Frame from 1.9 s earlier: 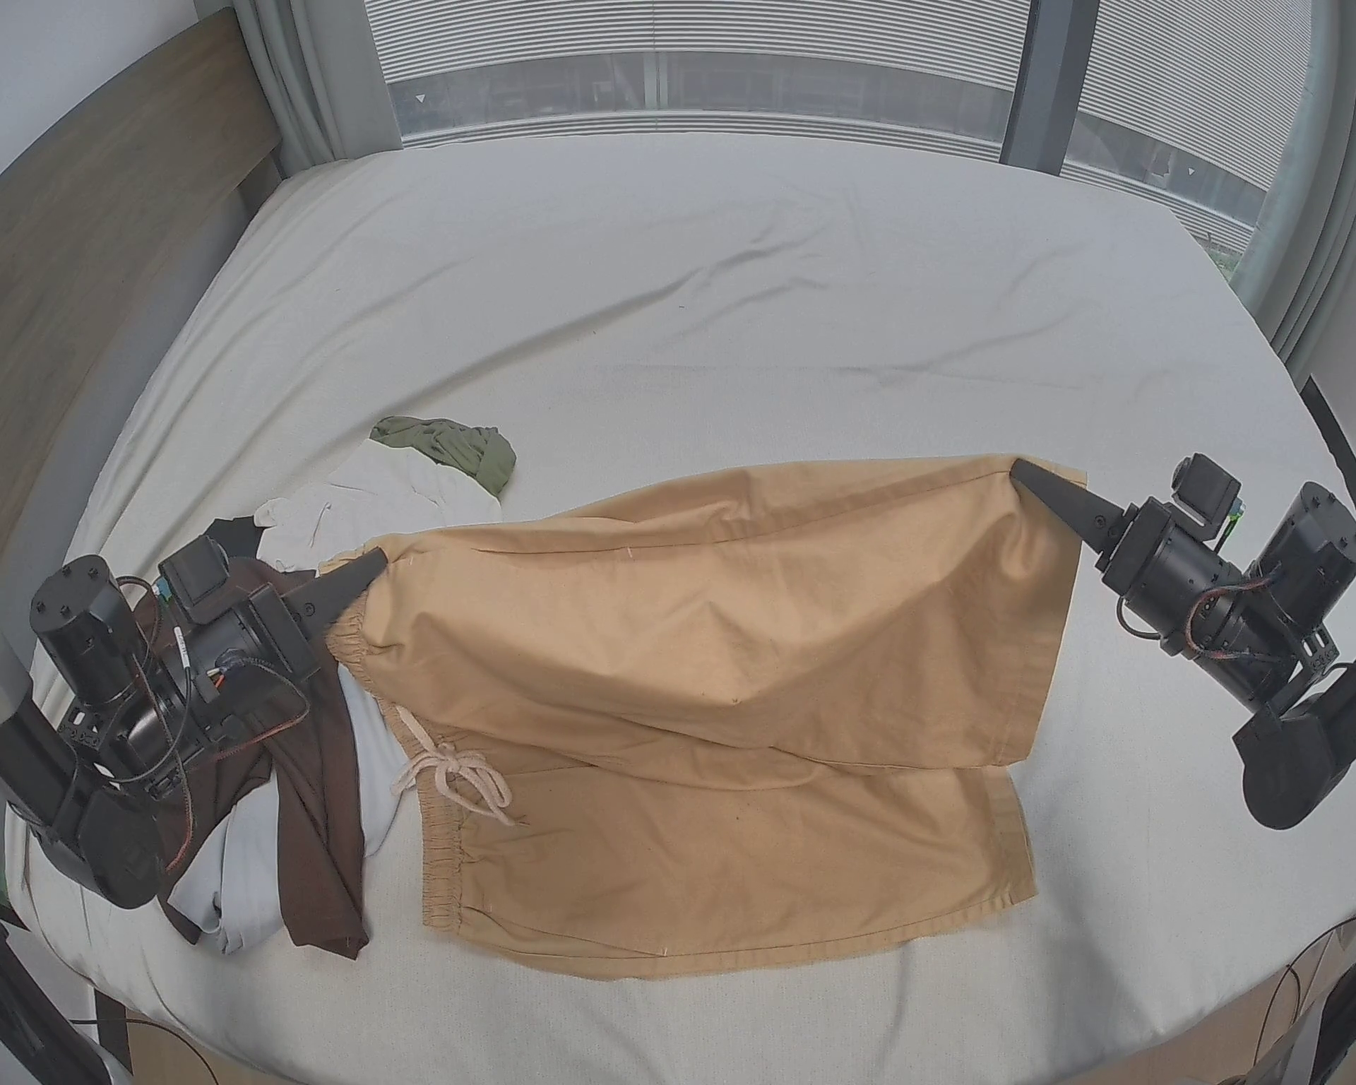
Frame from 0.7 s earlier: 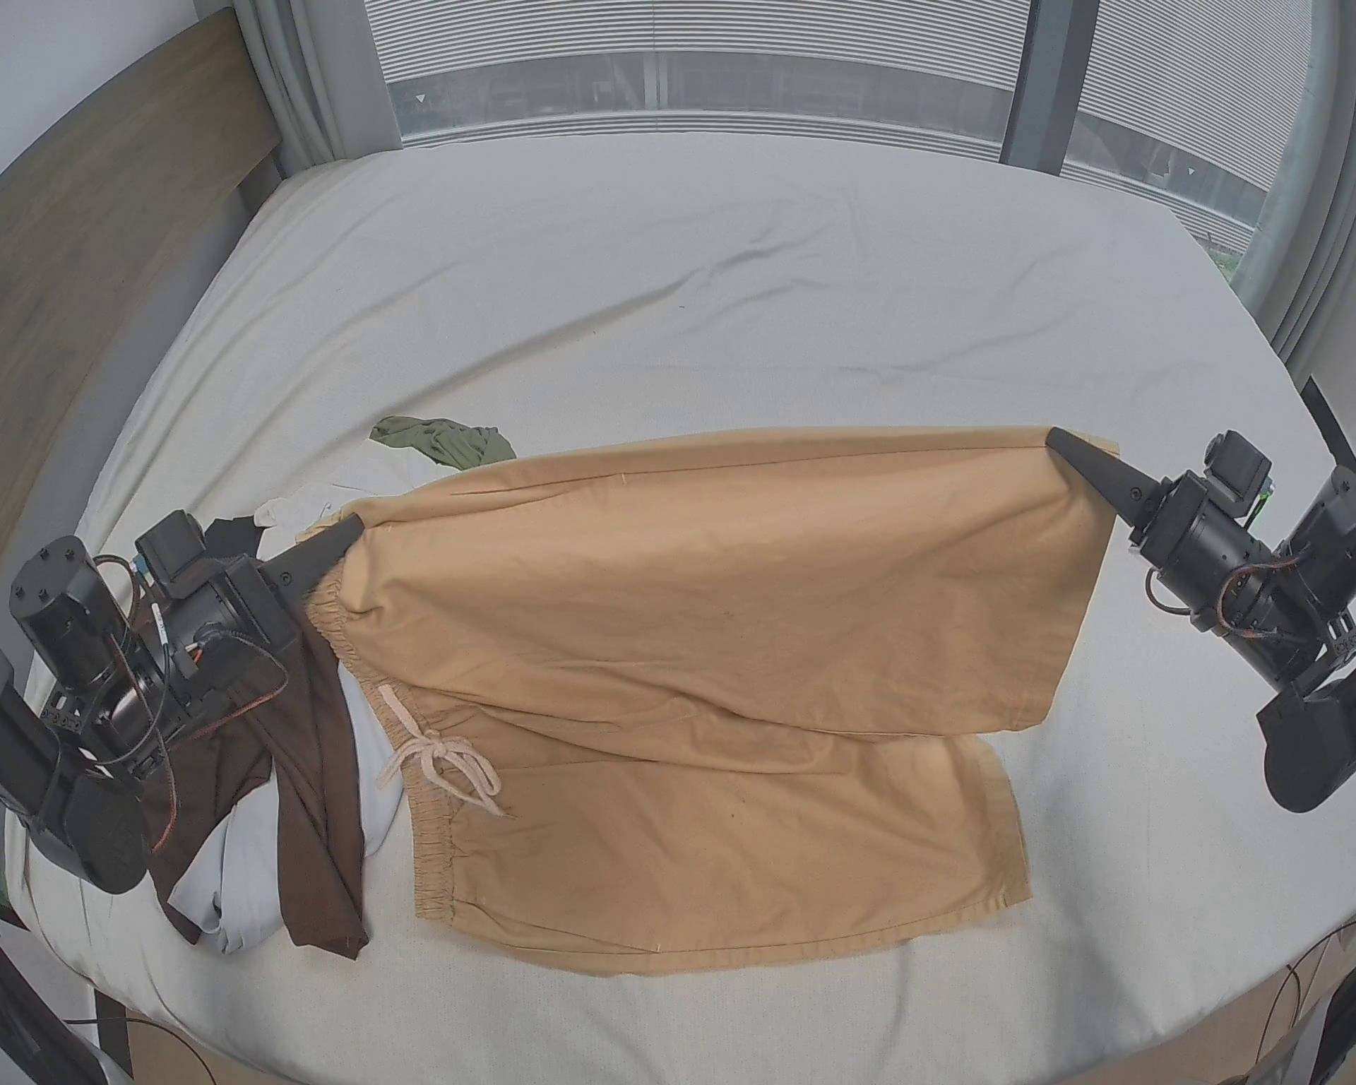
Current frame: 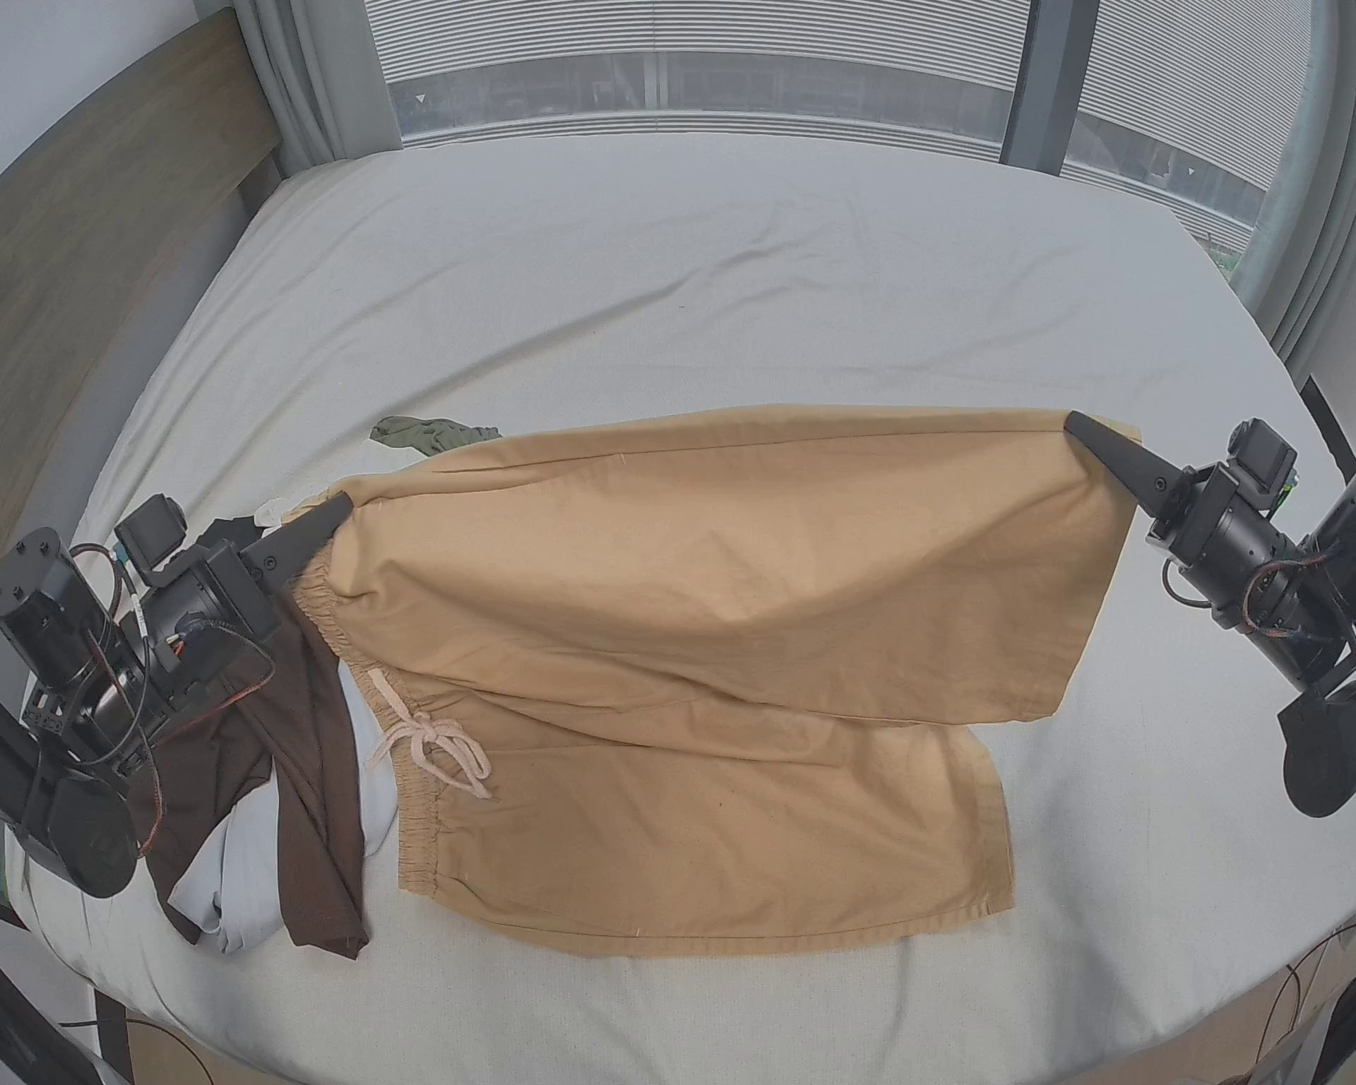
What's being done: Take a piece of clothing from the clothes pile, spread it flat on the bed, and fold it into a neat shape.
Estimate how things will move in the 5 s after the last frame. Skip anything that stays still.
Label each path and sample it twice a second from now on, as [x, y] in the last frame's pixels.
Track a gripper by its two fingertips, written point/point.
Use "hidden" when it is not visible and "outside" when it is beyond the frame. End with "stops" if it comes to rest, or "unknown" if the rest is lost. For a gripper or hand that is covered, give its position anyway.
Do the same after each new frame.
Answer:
tan drawstring shorts: [716, 667] [714, 672] [713, 677] [711, 681] [709, 682] [707, 684] [703, 690] [699, 697] [693, 710] stops
robot's left gripper: [337, 502]/[340, 501] [336, 513]/[338, 512] [359, 500]/[362, 499] [380, 485]/[383, 484] [392, 477]/[395, 475] [399, 474]/[402, 473] [405, 479]/[408, 477] [409, 485]/[412, 483] [389, 507]/[444, 478] [378, 592]/[436, 564] [378, 642]/[440, 636]
robot's right gripper: [1076, 416]/[1076, 417] [1073, 428]/[1073, 429] [1053, 437]/[1053, 438] [1023, 429]/[1024, 430] [995, 429]/[996, 430] [977, 417]/[979, 419] [964, 423]/[965, 424] [958, 427]/[959, 428] [942, 439]/[969, 468] [974, 558]/[1008, 581] [983, 672]/[1024, 686]

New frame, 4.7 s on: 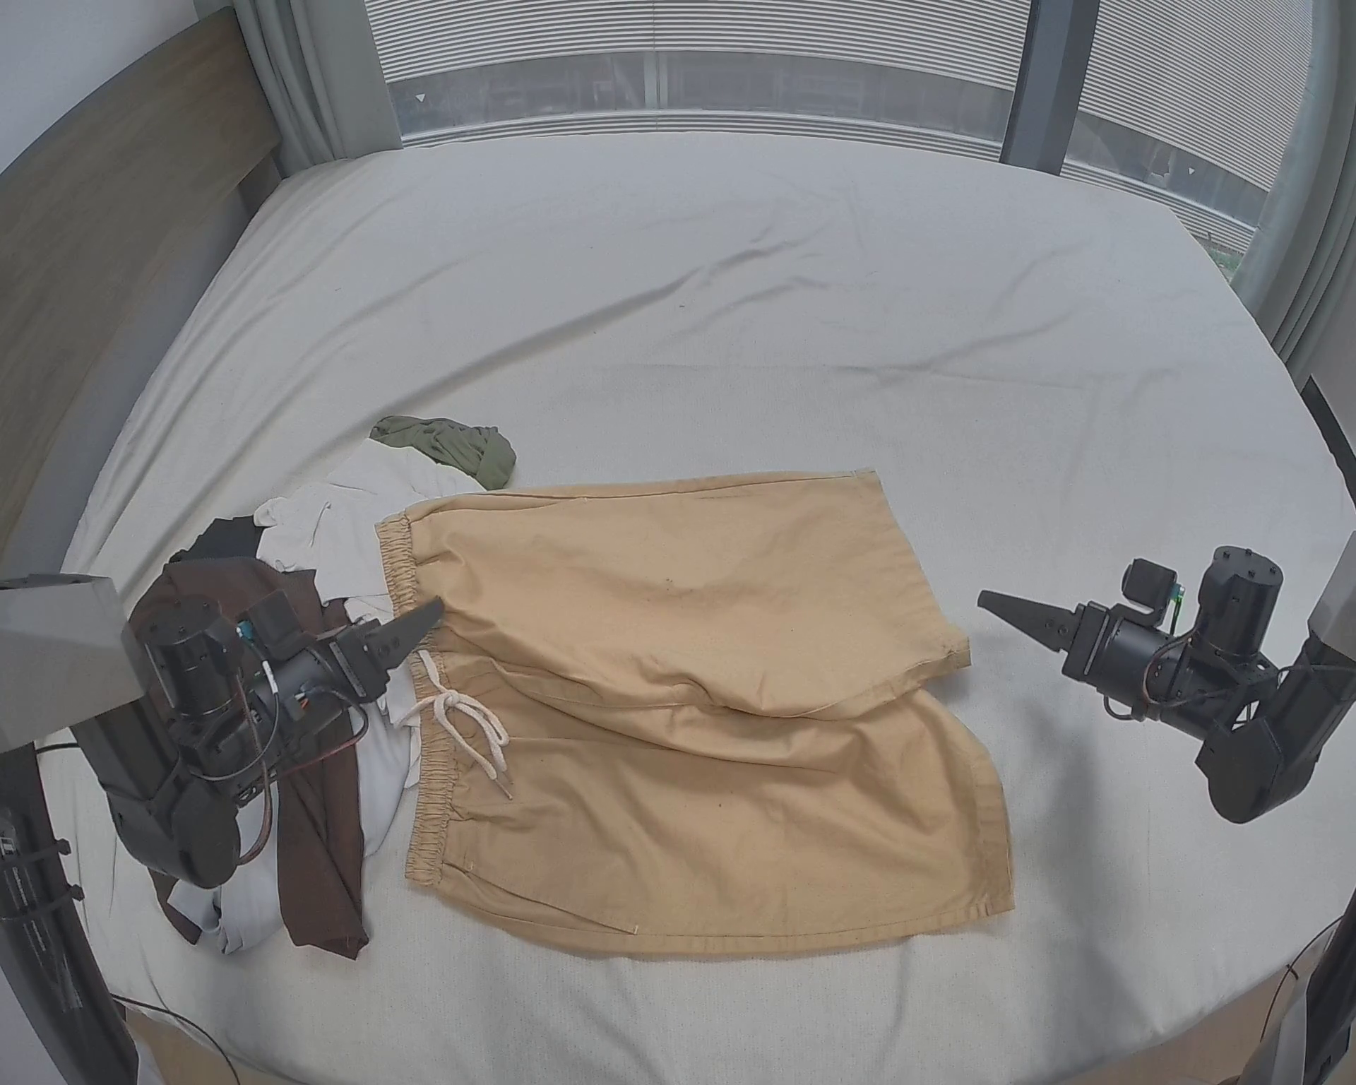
robot's left gripper: [377, 628]/[437, 613] [385, 642]/[448, 637] [388, 642]/[452, 636] [389, 637]/[452, 631] [390, 636]/[452, 630] [389, 635]/[452, 629] [388, 631]/[451, 625] [390, 660]/[452, 655] [392, 775]/[455, 773] [403, 835]/[469, 839] [405, 854]/[470, 855]
robot's right gripper: [987, 604]/[1024, 620] [972, 705]/[1014, 719] [920, 758]/[964, 767] [913, 687]/[945, 706] [933, 672]/[964, 699] [928, 672]/[958, 698] [956, 609]/[973, 651] [1007, 567]/[1024, 606] [986, 570]/[1003, 600] stops

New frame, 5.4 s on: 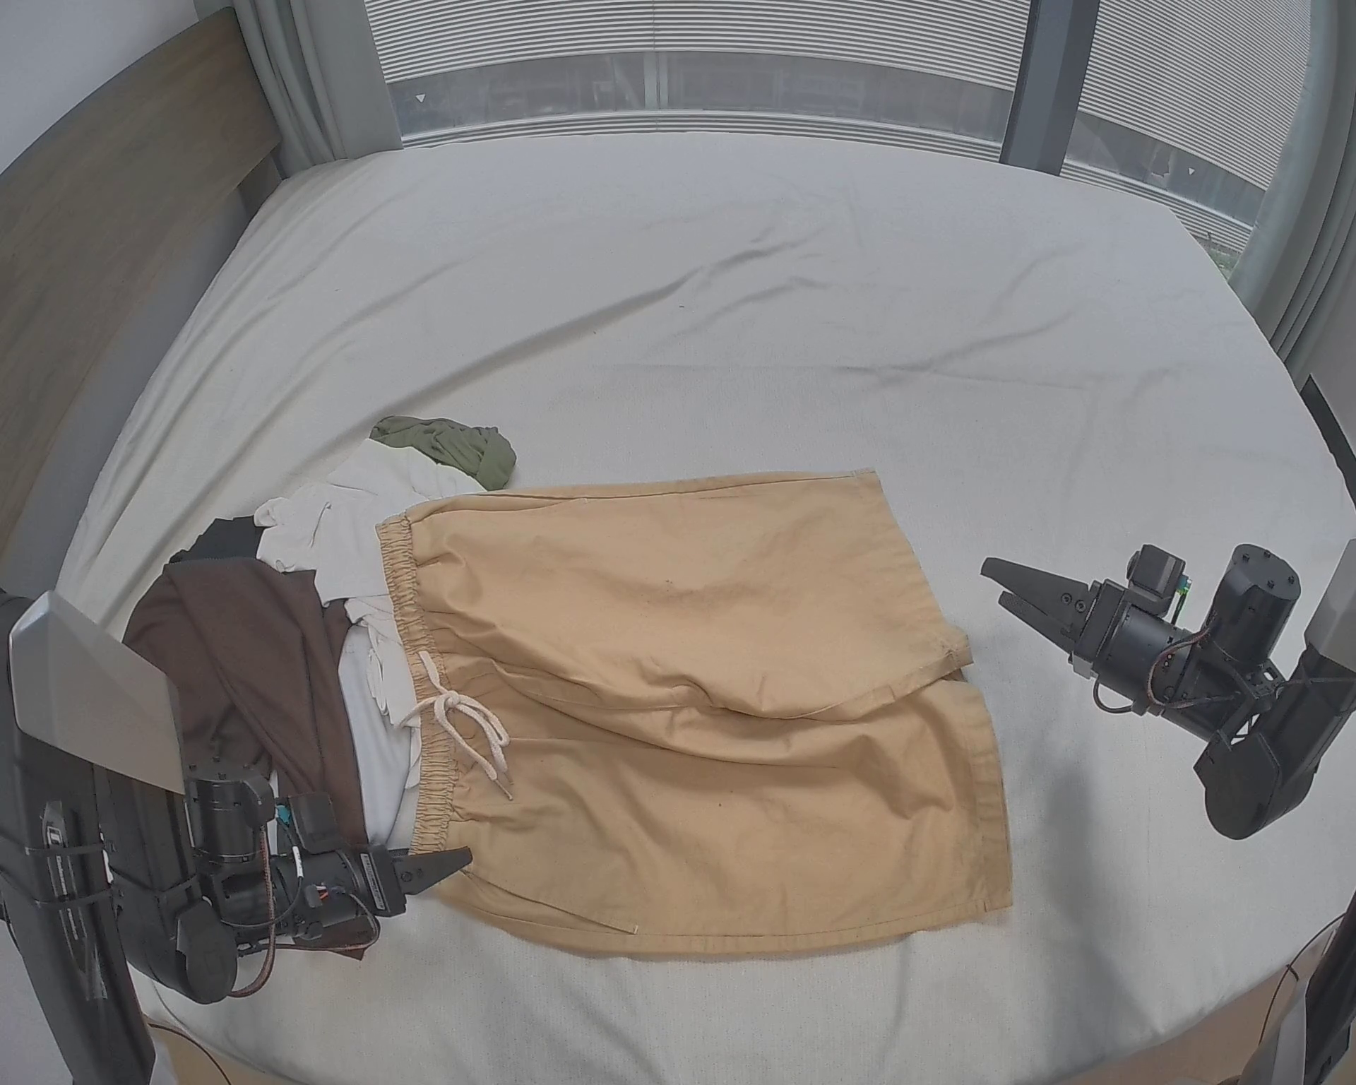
robot's left gripper: [414, 856]/[465, 856] [436, 863]/[440, 863] [434, 857]/[438, 857] [435, 855]/[439, 855] [435, 854]/[440, 854] [435, 853]/[439, 853] [435, 853]/[439, 853] [426, 873]/[430, 874] [418, 915]/[422, 916] [406, 866]/[410, 867] [404, 815]/[407, 815]
robot's right gripper: [989, 563]/[1006, 593] [988, 583]/[1008, 608] [970, 714]/[1010, 709] [989, 846]/[1037, 832] [980, 866]/[1029, 846] [964, 890]/[1011, 871] [984, 890]/[987, 889] [984, 907]/[987, 906] [993, 925]/[995, 923] [990, 904]/[992, 903] [996, 809]/[997, 808]

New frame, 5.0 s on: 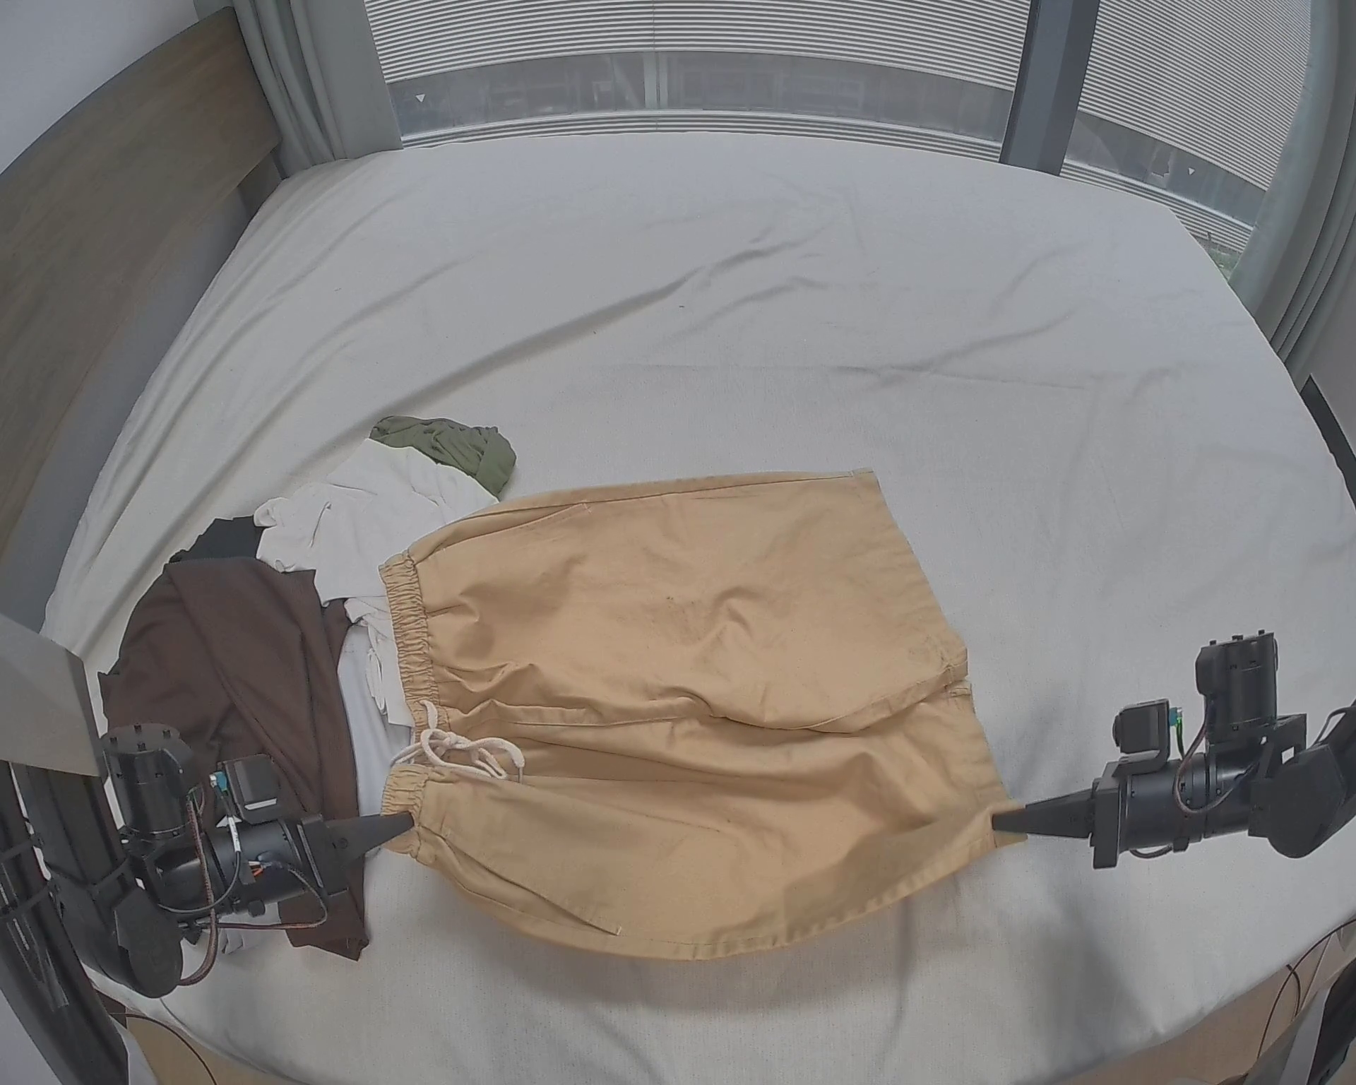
tan drawstring shorts: [689, 710] [687, 676] [686, 642] [686, 629] [691, 619] [697, 604] [706, 586] [703, 584] [698, 583] stops
robot's left gripper: [404, 815]/[407, 815] [401, 737]/[404, 736] [390, 685]/[393, 683] [382, 651]/[385, 648] [378, 621]/[381, 618] [385, 595]/[388, 591] [380, 578]/[382, 574] [380, 574]/[383, 570] [386, 568]/[389, 564] stops
robot's right gripper: [996, 809]/[997, 808] [993, 724]/[994, 722] [992, 627]/[993, 627] [963, 568]/[964, 568] [960, 518]/[962, 518] [960, 473]/[962, 474] [951, 428]/[953, 429] [928, 426]/[930, 427] [917, 427]/[919, 428] [908, 417]/[910, 419] [902, 406]/[904, 407]

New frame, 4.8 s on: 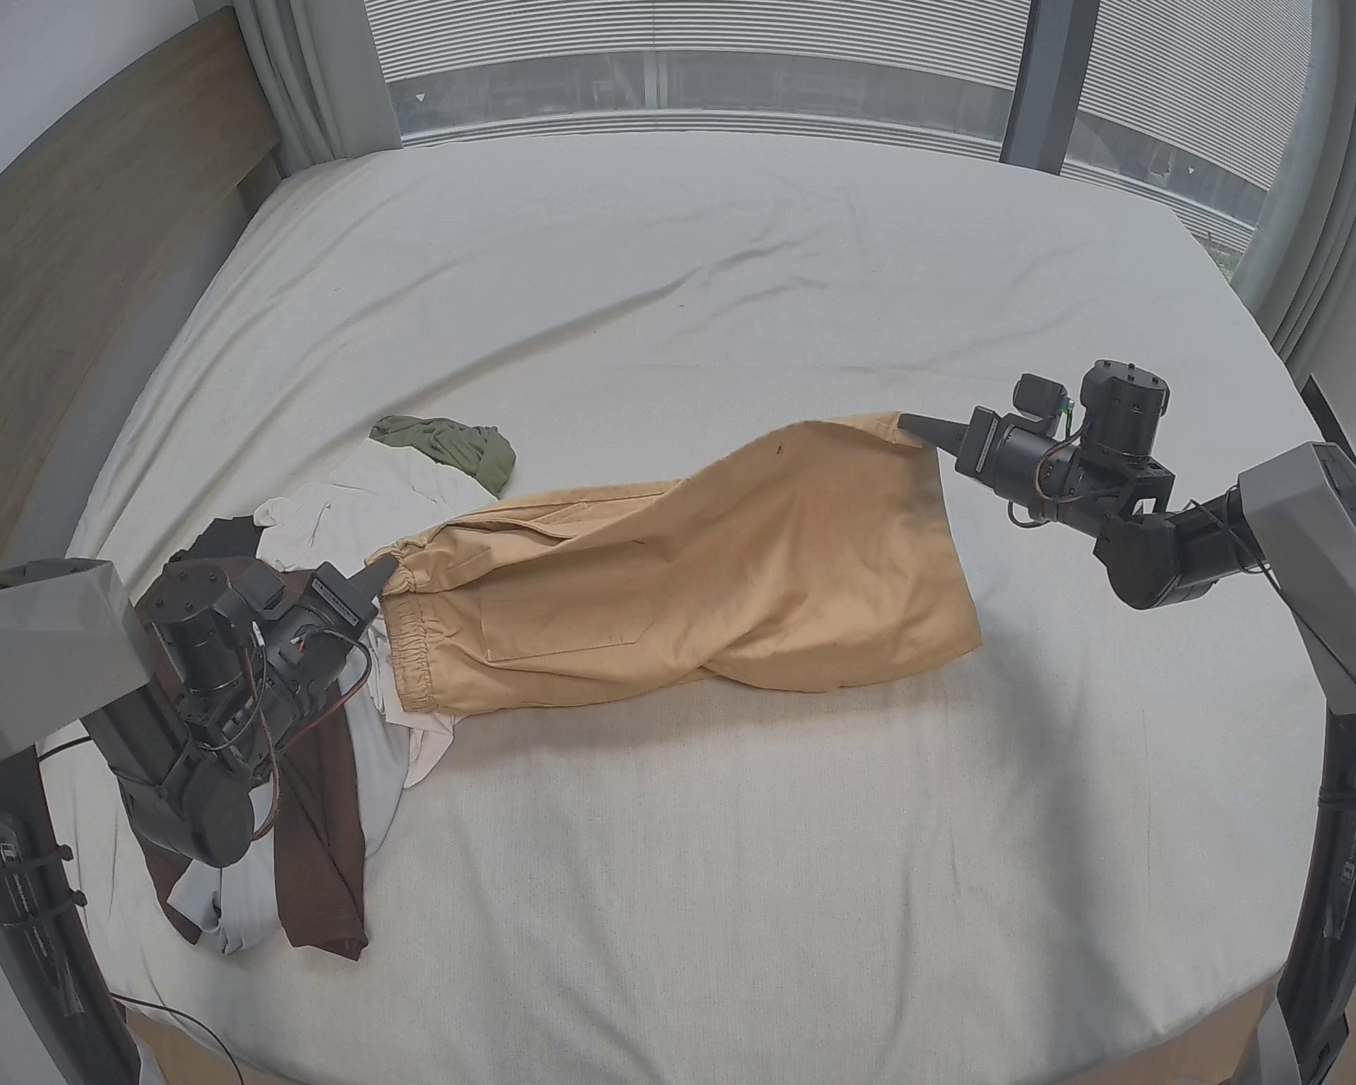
tan drawstring shorts: [697, 579] [681, 577] [667, 576] [667, 576] [667, 576] [667, 576] [667, 576] [667, 576] [672, 580] [682, 590] [706, 621]
robot's left gripper: [386, 564]/[389, 560] [380, 566]/[390, 550] [340, 568]/[377, 504] [336, 541]/[370, 474] [388, 568]/[424, 504] [410, 607]/[454, 551] [413, 621]/[458, 566] [416, 639]/[461, 585] [411, 644]/[456, 591] [397, 641]/[440, 586] [380, 623]/[421, 568]
robot's right gripper: [904, 417]/[906, 419] [898, 396]/[904, 399] [885, 362]/[935, 391] [911, 426]/[962, 456] [943, 533]/[994, 557] [951, 590]/[1002, 615] [894, 623]/[949, 648] [868, 594]/[919, 628] [898, 616]/[903, 618] [924, 620]/[927, 622] [943, 680]/[946, 682]

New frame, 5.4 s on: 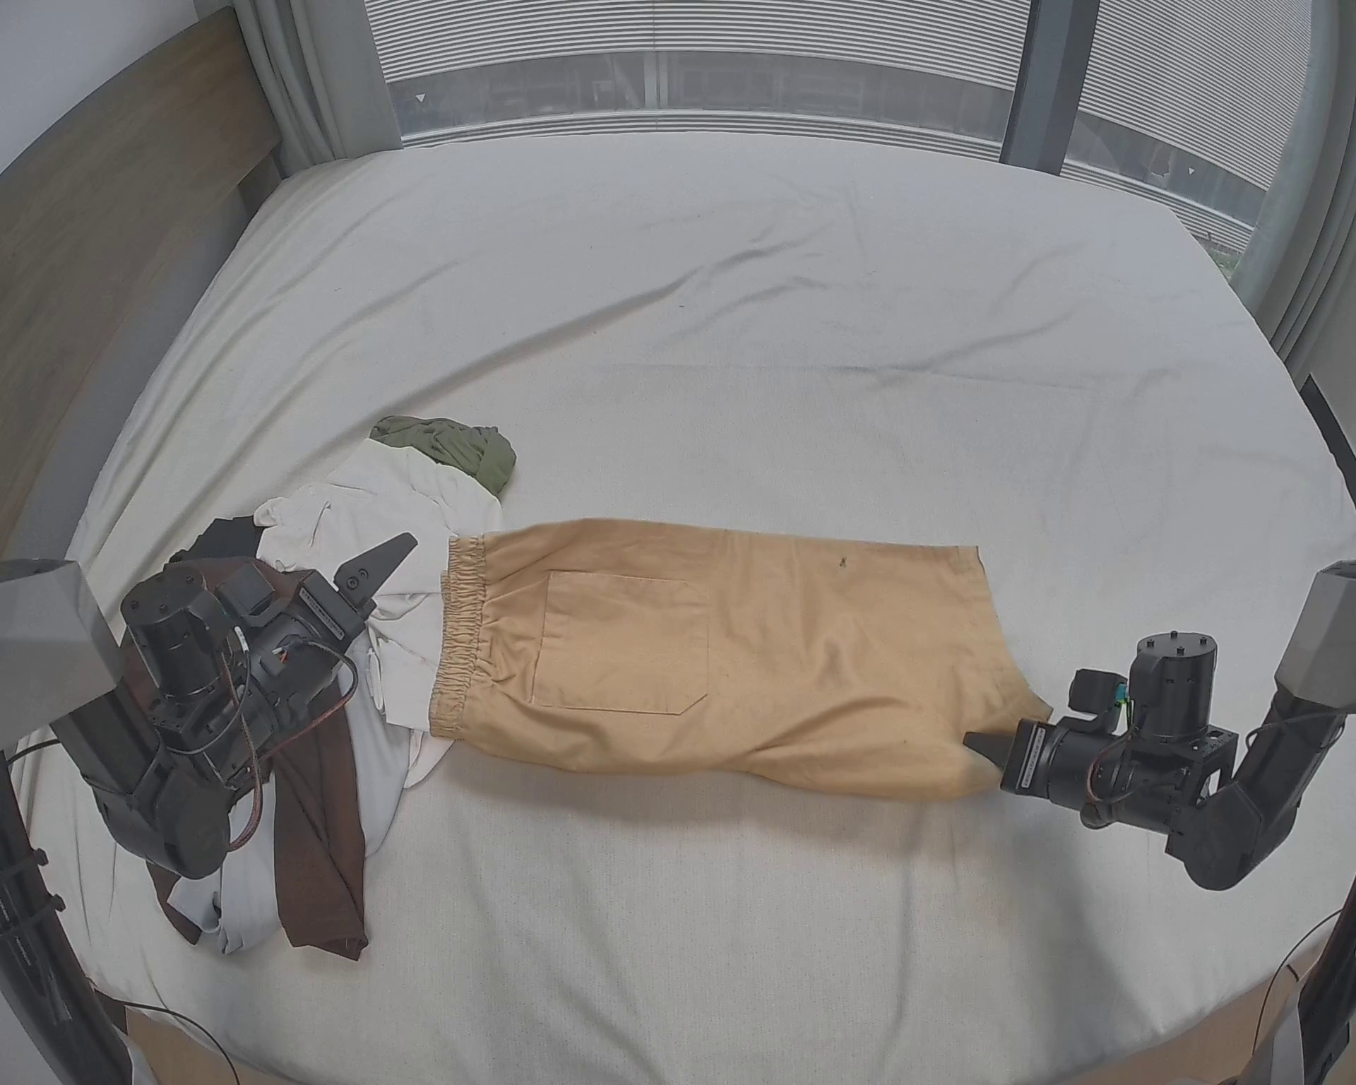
tan drawstring shorts: [735, 659] [778, 716] [806, 744] [811, 754] [811, 757] [811, 757] [811, 757] [811, 757] [808, 757] [792, 762] [776, 767]
robot's left gripper: [370, 599]/[409, 540] [365, 587]/[404, 527] [369, 590]/[408, 530] [381, 602]/[422, 543] [409, 633]/[453, 578] [449, 691]/[503, 646] [481, 750]/[540, 711] [513, 783]/[576, 749] [545, 750]/[600, 706] [551, 743]/[595, 708] [529, 740]/[538, 732]
robot's right gripper: [972, 741]/[976, 742] [1019, 814]/[1023, 814] [1042, 852]/[1047, 852] [988, 894]/[1057, 880] [935, 976]/[1005, 941] [914, 892]/[977, 850] [897, 748]/[963, 728] [894, 746]/[961, 728] [893, 747]/[960, 729] [892, 751]/[959, 732] [891, 760]/[959, 741]

